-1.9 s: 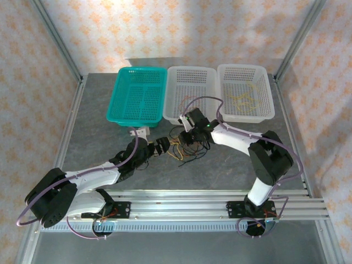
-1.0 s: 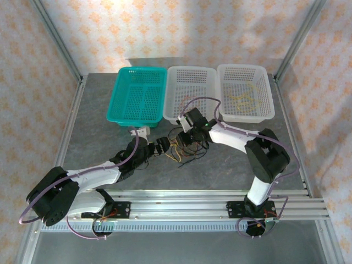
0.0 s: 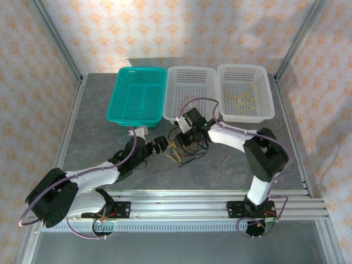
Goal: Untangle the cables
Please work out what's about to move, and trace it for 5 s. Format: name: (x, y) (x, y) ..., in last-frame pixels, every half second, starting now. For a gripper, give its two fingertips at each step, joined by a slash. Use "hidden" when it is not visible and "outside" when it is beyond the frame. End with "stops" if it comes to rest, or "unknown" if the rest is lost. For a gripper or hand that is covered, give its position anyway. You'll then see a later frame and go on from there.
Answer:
short black cable: (183, 140) (183, 139) (183, 139) (184, 139) (184, 139) (184, 139) (184, 139) (186, 138) (188, 138) (189, 138) (192, 139)
orange cable: (186, 146) (186, 146) (186, 146) (187, 146) (189, 147) (189, 147) (188, 147) (189, 147) (190, 147) (192, 147) (194, 147)
robot's left gripper: (152, 142)/(165, 138) (152, 142)/(165, 138) (153, 143)/(167, 139) (153, 143)/(167, 139) (155, 146)/(169, 143) (159, 148)/(171, 145) (159, 149)/(172, 146) (160, 147)/(173, 144) (164, 145)/(172, 143) (169, 146)/(170, 145) (167, 142)/(174, 142)
robot's right gripper: (176, 143)/(182, 140) (178, 141)/(179, 141) (178, 134)/(179, 134) (180, 139)/(183, 138) (188, 144)/(189, 144) (182, 146)/(185, 145) (180, 148)/(184, 146) (182, 144)/(182, 144) (183, 143)/(183, 143) (185, 141)/(185, 141) (191, 141)/(191, 141)

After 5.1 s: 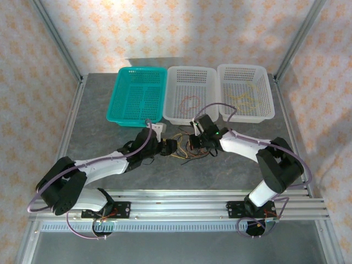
yellow cable: (179, 146) (181, 146) (182, 146) (183, 146) (183, 141) (179, 127) (175, 114) (173, 104) (173, 95) (182, 96) (185, 100)
robot's left gripper: (167, 141)/(177, 142) (171, 141)/(180, 146) (170, 145)/(177, 149) (175, 144)/(177, 145) (175, 140)/(176, 140) (174, 128)/(174, 128) (164, 104)/(165, 104) (163, 102)/(163, 102) (166, 98)/(166, 98) (175, 100)/(175, 100) (177, 104)/(177, 104)
robot's right gripper: (192, 142)/(192, 142) (197, 141)/(197, 141) (197, 141)/(197, 141) (196, 141)/(196, 141) (196, 141)/(196, 141) (197, 145)/(197, 145) (197, 145)/(197, 145) (199, 127)/(207, 126) (195, 108)/(200, 108) (184, 104)/(190, 105) (183, 101)/(184, 101)

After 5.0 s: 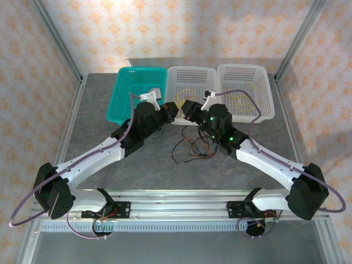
yellow cable: (185, 100) (204, 97) (223, 95) (241, 92) (235, 93) stops
robot's left gripper: (177, 104)/(177, 104) (176, 104)/(181, 102) (184, 91)/(197, 90) (201, 86)/(215, 85) (206, 83)/(221, 83) (195, 103)/(211, 103) (189, 113)/(205, 115) (180, 125)/(195, 127) (171, 144)/(185, 144) stops
robot's right gripper: (183, 101)/(184, 101) (186, 103)/(186, 103) (224, 89)/(224, 89) (244, 92)/(244, 92) (238, 83)/(239, 84) (242, 94)/(246, 100) (252, 94)/(260, 103) (237, 112)/(245, 117) (208, 137)/(215, 139) (209, 144)/(213, 144) (206, 142)/(211, 143)

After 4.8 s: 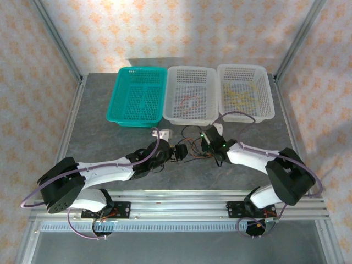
short black cable: (195, 138) (197, 137) (198, 136) (198, 126) (194, 116) (194, 116) (194, 110) (192, 102) (190, 93) (190, 87) (185, 75)
orange cable: (197, 147) (197, 146) (197, 145) (195, 144) (194, 144) (194, 144) (194, 144) (194, 142) (194, 139) stops
robot's left gripper: (172, 147)/(185, 147) (171, 146)/(184, 146) (167, 140)/(182, 139) (168, 123)/(185, 125) (172, 122)/(187, 126) (177, 120)/(187, 122) (183, 114)/(183, 114) (182, 97)/(182, 97) (181, 84)/(181, 84) (181, 79)/(181, 79) (172, 64)/(172, 64)
robot's right gripper: (206, 142)/(211, 142) (208, 141)/(210, 141) (210, 133)/(210, 133) (209, 120)/(209, 120) (208, 115)/(208, 115) (209, 115)/(209, 115) (208, 118)/(208, 118) (210, 122)/(210, 122) (198, 125)/(208, 125) (197, 119)/(205, 120) (200, 127)/(200, 127)

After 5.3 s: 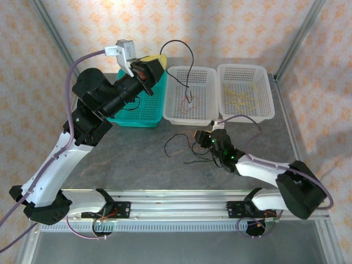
short black cable: (179, 67) (163, 65) (143, 71) (134, 82) (138, 93) (137, 101) (137, 105) stops
robot's left gripper: (164, 56)/(164, 56) (155, 57)/(155, 57) (132, 63)/(133, 63) (128, 72)/(128, 72) (133, 87)/(133, 87) (129, 93)/(139, 89) (124, 92)/(142, 86) (141, 110)/(159, 109) (159, 138)/(175, 138) (165, 139)/(180, 139) (165, 141)/(180, 141)
robot's right gripper: (198, 131)/(205, 132) (206, 127)/(222, 129) (197, 110)/(216, 114) (194, 110)/(213, 112) (195, 113)/(214, 116) (195, 119)/(213, 122) (199, 132)/(213, 133) (201, 136)/(209, 136) (200, 140)/(208, 140) (200, 141)/(207, 141) (204, 138)/(206, 138)

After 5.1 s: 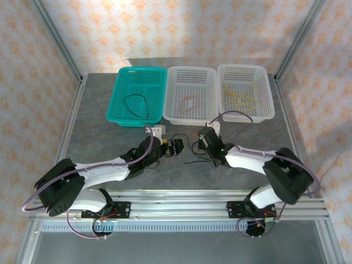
orange cable: (196, 142) (196, 142) (196, 142) (196, 142) (196, 142) (196, 142) (196, 142) (196, 141) (200, 137) (205, 131) (211, 124)
robot's left gripper: (166, 140)/(181, 140) (172, 138)/(187, 138) (171, 140)/(184, 139) (171, 139)/(184, 137) (173, 140)/(186, 139) (177, 138)/(190, 136) (177, 140)/(188, 136) (176, 139)/(188, 136) (177, 140)/(189, 136) (177, 142)/(190, 138) (176, 143)/(189, 138)
robot's right gripper: (205, 137)/(207, 137) (206, 134)/(211, 134) (200, 143)/(211, 142) (202, 141)/(209, 140) (205, 135)/(207, 136) (204, 135)/(210, 134) (202, 141)/(212, 141) (205, 140)/(207, 139) (208, 131)/(208, 131) (212, 121)/(212, 121) (223, 105)/(223, 105)

